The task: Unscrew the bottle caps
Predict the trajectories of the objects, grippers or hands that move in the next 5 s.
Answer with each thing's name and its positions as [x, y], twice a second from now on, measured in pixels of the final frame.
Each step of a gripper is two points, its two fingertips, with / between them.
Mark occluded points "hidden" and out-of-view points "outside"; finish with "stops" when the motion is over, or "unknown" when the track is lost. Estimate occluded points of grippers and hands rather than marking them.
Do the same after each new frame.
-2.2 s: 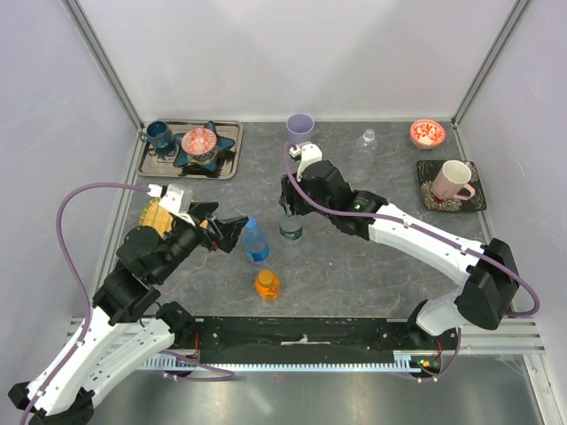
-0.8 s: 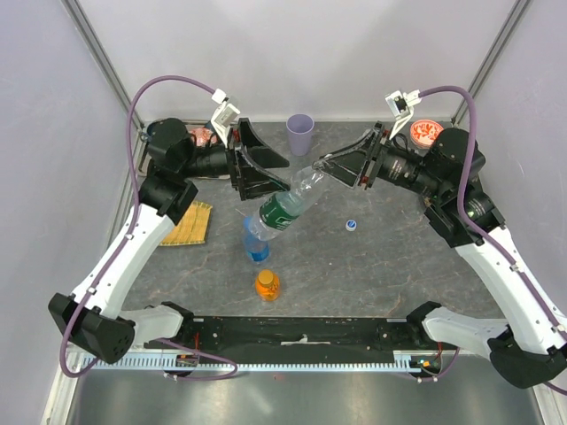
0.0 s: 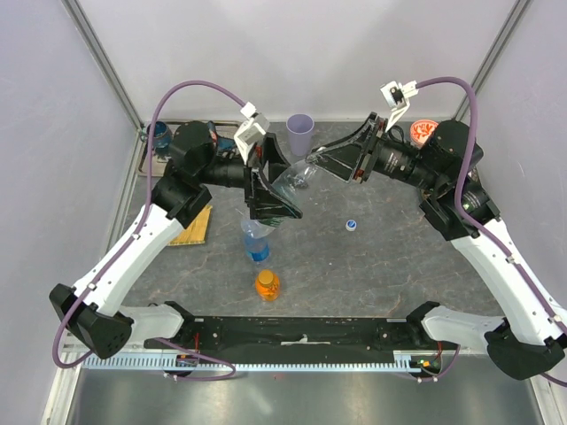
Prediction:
clear bottle with green label: [281, 200] [280, 205] [281, 197] [282, 188] [281, 185] [281, 185] [280, 195] [275, 210] [270, 224] [270, 223] [275, 198]
white and green bottle cap: [314, 160] [310, 163] [312, 149] [307, 141] [304, 140] [303, 141] [303, 150] [306, 169] [309, 190] [309, 187] [302, 153]
robot's left gripper: [308, 187]/[302, 213] [312, 197]/[308, 217] [308, 187]/[311, 206] [298, 172]/[311, 191] [293, 168]/[309, 185] [294, 169]/[310, 187] [293, 175]/[308, 193] [307, 207]/[300, 228] [299, 233]/[281, 250] [302, 228]/[287, 246] [303, 204]/[297, 226]
robot's right gripper: [309, 156]/[312, 151] [305, 158]/[309, 153] [308, 148]/[323, 138] [314, 126]/[334, 123] [295, 133]/[313, 132] [300, 131]/[308, 131] [298, 139]/[305, 138] [306, 170]/[308, 160] [309, 208]/[307, 194] [309, 197]/[309, 182] [316, 158]/[327, 137]

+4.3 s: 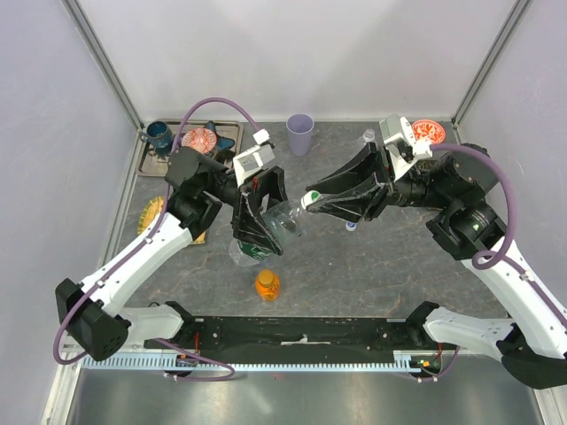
clear bottle with green label: [268, 232] [274, 207] [278, 182] [279, 169] [279, 169] [279, 170] [280, 172] [280, 173] [280, 187] [282, 218] [273, 234]
white and green bottle cap: [311, 199] [304, 165] [298, 134] [294, 125] hidden hidden hidden hidden [299, 141] [309, 177] [310, 206]
robot's left gripper: [300, 233]/[283, 249] [300, 220]/[288, 241] [294, 164]/[306, 184] [282, 155]/[302, 170] [283, 155]/[303, 171] [283, 156]/[303, 172] [284, 158]/[303, 173] [284, 159]/[303, 175] [291, 169]/[307, 187] [311, 213]/[299, 236] [302, 236]/[284, 254]
robot's right gripper: [308, 203]/[307, 190] [315, 180]/[319, 153] [311, 128]/[329, 121] [292, 114]/[314, 113] [286, 118]/[307, 118] [285, 126]/[299, 125] [286, 124]/[306, 124] [291, 125]/[300, 124] [293, 136]/[302, 134] [303, 181]/[303, 168] [307, 216]/[303, 201]

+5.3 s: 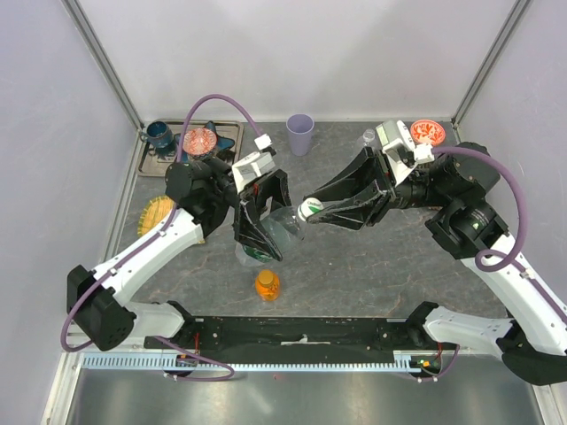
clear bottle with green label: [272, 235] [274, 233] [273, 233] [276, 214] [249, 214] [241, 218] [240, 219] [246, 221] [265, 217] [279, 214] [281, 214]
white and green bottle cap: [311, 209] [312, 201] [314, 204] hidden hidden hidden hidden [327, 230] stops
robot's left gripper: [302, 237]/[283, 255] [304, 234]/[287, 252] [304, 233]/[286, 253] [307, 211]/[299, 231] [265, 196]/[271, 220] [258, 203]/[266, 224] [257, 204]/[266, 225] [261, 204]/[270, 225] [287, 201]/[293, 220] [304, 203]/[306, 222] [306, 201]/[308, 221]
robot's right gripper: [308, 216]/[305, 201] [308, 207]/[307, 192] [312, 211]/[309, 195] [356, 136]/[366, 131] [334, 230]/[343, 228] [327, 232]/[335, 230] [322, 229]/[335, 227] [316, 200]/[337, 199] [321, 145]/[344, 138] [298, 168]/[315, 156] [298, 176]/[308, 165]

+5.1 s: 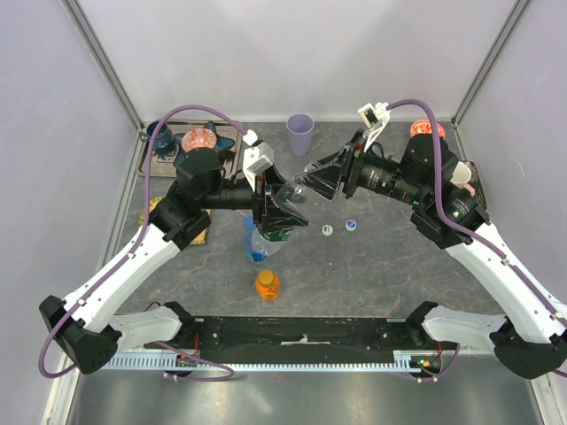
clear bottle with green label: [281, 214] [284, 213] [319, 166] [328, 164] [335, 154] stops
robot's left gripper: [307, 201]/[308, 221] [302, 187]/[310, 215] [220, 167]/[251, 183] [216, 188]/[246, 204] [218, 191]/[248, 206] [222, 193]/[251, 208] [224, 193]/[253, 208] [225, 194]/[254, 209] [226, 194]/[254, 209] [198, 188]/[231, 194] [160, 205]/[194, 199]
robot's right gripper: [298, 177]/[308, 166] [303, 174]/[308, 169] [345, 117]/[356, 117] [328, 134]/[338, 134] [337, 131]/[346, 131] [338, 129]/[347, 130] [333, 131]/[350, 132] [334, 132]/[346, 133] [327, 130]/[353, 132] [293, 141]/[322, 136] [248, 214]/[275, 197]

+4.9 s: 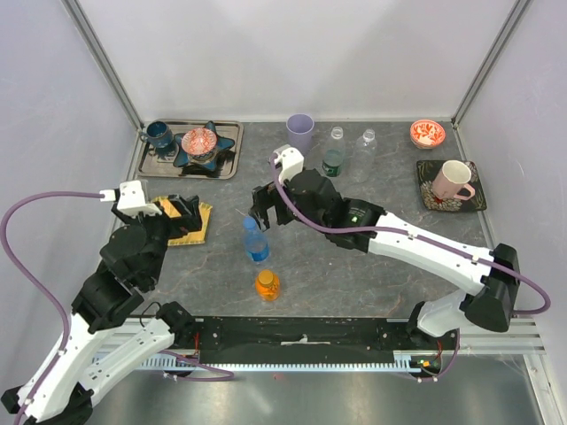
blue bottle with blue cap: [256, 242] [256, 242] [255, 243] [277, 207] [289, 201] [290, 205] [285, 204] [281, 204] [282, 205] [288, 210] [287, 202]
robot's left gripper: [162, 201]/[196, 195] [157, 214]/[191, 208] [163, 216]/[196, 212] [177, 200]/[211, 198] [266, 155]/[284, 176] [294, 180]/[299, 205] [298, 185]/[309, 212] [299, 187]/[311, 211] [300, 191]/[310, 211] [306, 203]/[311, 225] [301, 186]/[314, 206]
robot's right gripper: [252, 210]/[279, 194] [238, 226]/[263, 209] [245, 222]/[255, 216] [269, 189]/[281, 185] [304, 166]/[314, 165] [306, 166]/[315, 165] [299, 166]/[307, 166] [295, 166]/[304, 167] [295, 168]/[304, 168] [302, 160]/[328, 156] [307, 146]/[329, 146]

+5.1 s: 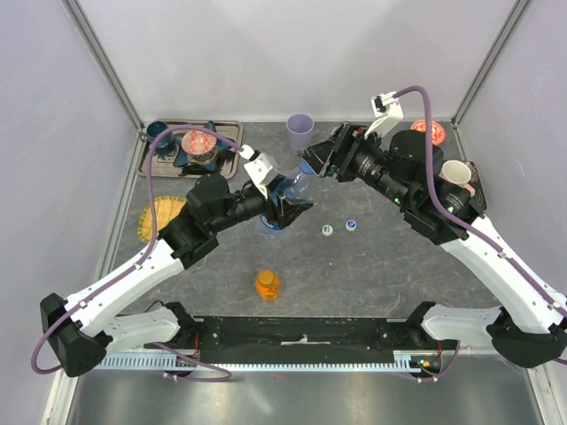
blue bottle with blue cap: [286, 199] [284, 197] [287, 205] [290, 214] [290, 226] [286, 240] [288, 227] [286, 202] [278, 192] stops
robot's left gripper: [299, 182]/[312, 202] [297, 180]/[312, 199] [296, 183]/[311, 202] [312, 203]/[315, 225] [316, 241]/[297, 260] [313, 247]/[294, 264] [319, 227]/[308, 248] [303, 182]/[315, 202] [287, 172]/[305, 189] stops
robot's right gripper: [300, 150]/[322, 150] [296, 155]/[312, 154] [302, 160]/[306, 160] [304, 177]/[310, 171] [304, 221]/[303, 208] [306, 232]/[303, 208] [316, 190]/[329, 151] [308, 145]/[332, 134] [292, 145]/[316, 141] [291, 145]/[310, 142] [294, 146]/[305, 145]

